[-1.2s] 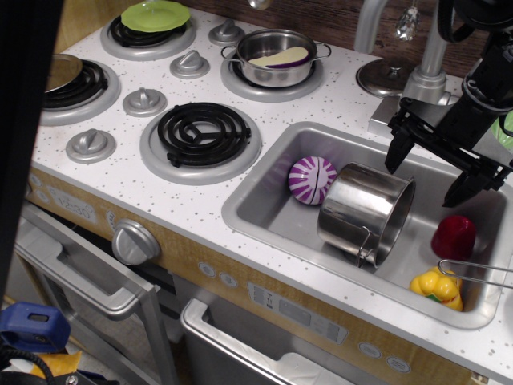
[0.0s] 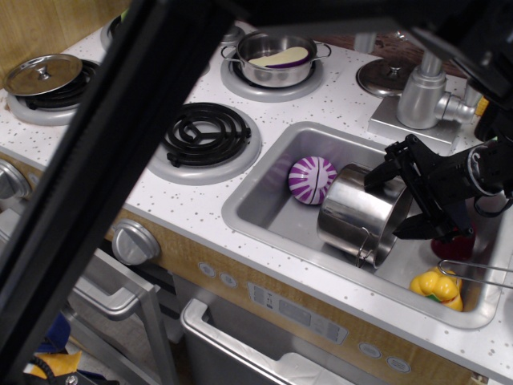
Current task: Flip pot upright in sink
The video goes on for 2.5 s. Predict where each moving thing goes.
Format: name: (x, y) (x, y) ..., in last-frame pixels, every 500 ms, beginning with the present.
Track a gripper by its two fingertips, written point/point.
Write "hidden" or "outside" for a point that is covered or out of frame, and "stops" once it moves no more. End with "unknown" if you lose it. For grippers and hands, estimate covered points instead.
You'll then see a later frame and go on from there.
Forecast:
tall steel pot: (366, 214) (372, 218) (377, 222) (374, 224) (365, 225) (358, 225)
black gripper: (366, 187)/(394, 233) (352, 192)/(376, 220) (339, 196)/(357, 207) (327, 193)/(350, 205) (316, 185)/(350, 210) (307, 178)/(350, 214)

